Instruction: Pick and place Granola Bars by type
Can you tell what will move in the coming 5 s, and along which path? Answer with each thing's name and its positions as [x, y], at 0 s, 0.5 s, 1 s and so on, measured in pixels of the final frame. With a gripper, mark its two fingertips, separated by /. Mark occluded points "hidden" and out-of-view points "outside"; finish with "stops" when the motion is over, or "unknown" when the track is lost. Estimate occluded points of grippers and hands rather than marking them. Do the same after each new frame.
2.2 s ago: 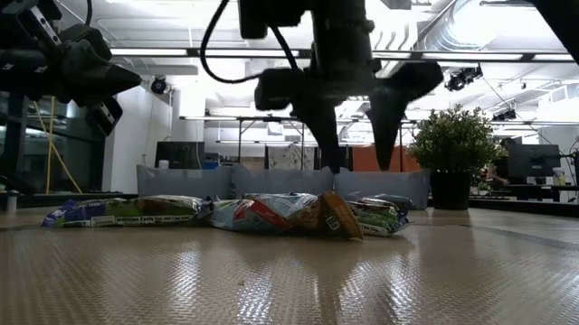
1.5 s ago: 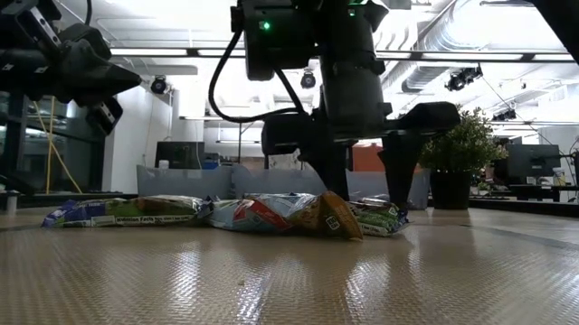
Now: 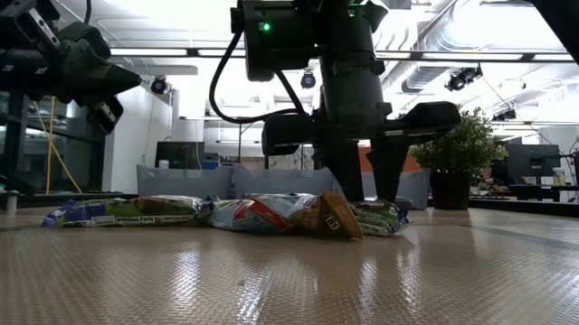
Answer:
orange and white granola bar: [372, 209] [372, 208] [367, 181] [340, 131] [303, 88] [294, 68] [318, 70] [344, 92] [357, 114] [367, 143] [377, 168]
robot's right gripper: [367, 221]/[385, 218] [372, 220]/[383, 218] [374, 195]/[383, 194] [337, 132]/[344, 133] [291, 97]/[297, 100] [285, 66]/[289, 69] [312, 69]/[316, 72] [347, 101]/[350, 102] [363, 112]/[363, 112] [380, 154]/[380, 154] [391, 170]/[389, 170]

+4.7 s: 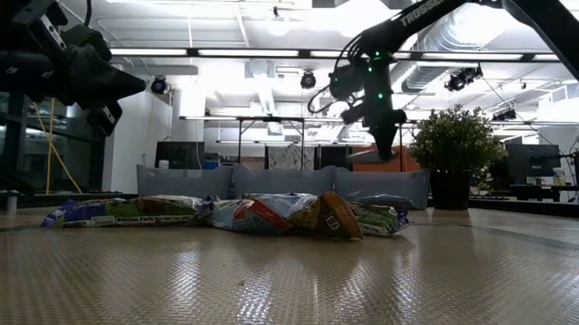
orange and white granola bar: [373, 157] [379, 176] [380, 178] [374, 189] [371, 195] stops
robot's right gripper: [386, 160]/[386, 160] [389, 177]/[388, 177] [388, 180]/[387, 180] [394, 179]/[394, 179] [399, 171]/[401, 172] [362, 133]/[367, 142] [295, 100]/[305, 112] [287, 104]/[305, 110] [278, 160]/[299, 166] [285, 188]/[306, 191] [271, 187]/[296, 193]

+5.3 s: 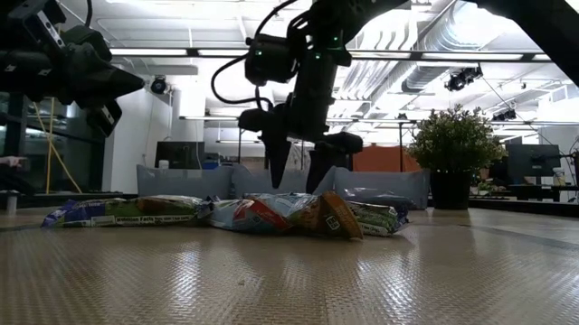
light blue and tan granola bar: [291, 201] [291, 201] [291, 201] [291, 201] [291, 201] [290, 201] [288, 201] [276, 197] [264, 172] [243, 128] [219, 79]
light blue and tan granola bar: [257, 202] [257, 202] [257, 202] [257, 202] [257, 202] [257, 202] [257, 202] [254, 202] [244, 202] stops
robot's right gripper: [276, 189]/[306, 194] [272, 217]/[304, 221] [277, 223]/[307, 225] [284, 225]/[304, 225] [289, 225]/[302, 226] [290, 219]/[299, 219] [281, 209]/[290, 210] [267, 203]/[273, 204] [256, 174]/[261, 176] [233, 113]/[238, 116] [217, 66]/[220, 70]

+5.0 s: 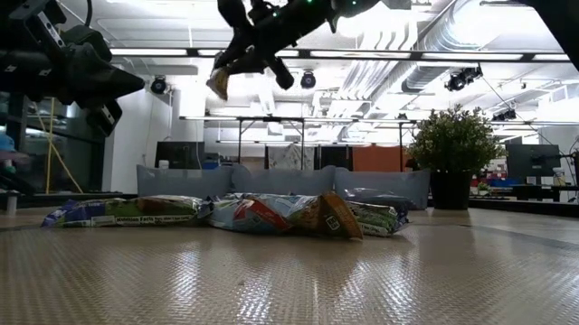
light blue and tan granola bar: [219, 79] [238, 61] [271, 93] [288, 127] [289, 162] [295, 173] hidden hidden hidden hidden hidden
robot's right gripper: [217, 66]/[220, 70] [232, 50]/[234, 53] [269, 91]/[271, 93] [274, 119]/[275, 120] [280, 161]/[281, 162] [285, 172]/[284, 172] [284, 172]/[284, 172] [267, 148]/[271, 150] [233, 98]/[241, 109] [230, 53]/[241, 63] [227, 17]/[239, 29]

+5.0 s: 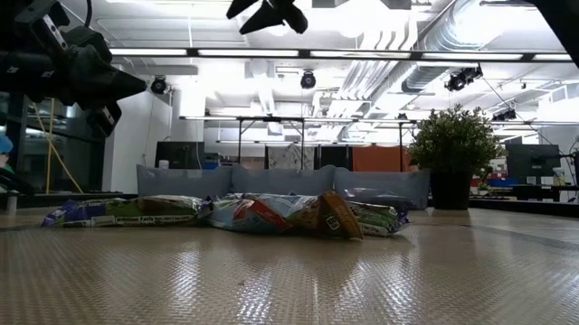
light blue and tan granola bar: [241, 201] [241, 201] [241, 201] [241, 201] [241, 201] [241, 201] [241, 201] [242, 201] [243, 201] [238, 197] [228, 175]
robot's right gripper: [227, 17]/[239, 29] [191, 42]/[204, 57] [208, 138]/[225, 146] [209, 144]/[230, 154] [208, 165]/[244, 176] [216, 195]/[252, 202] [212, 215]/[247, 220] [219, 218]/[244, 221] [224, 218]/[241, 220] [216, 206]/[224, 208] [212, 184]/[217, 186]

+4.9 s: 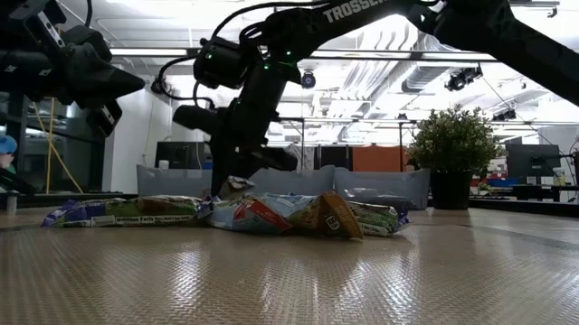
light blue and tan granola bar: [232, 189] [229, 108] [242, 70] [258, 75] [273, 114] [287, 153] [287, 169] [282, 174] [281, 175] hidden hidden
robot's right gripper: [213, 196]/[219, 198] [220, 111]/[224, 113] [231, 56]/[234, 58] [251, 77]/[253, 77] [273, 102]/[274, 102] [277, 161]/[278, 161] [279, 173]/[280, 173] [275, 181]/[276, 182] [276, 181]/[277, 182] [276, 181]/[278, 182] [265, 159]/[267, 160]

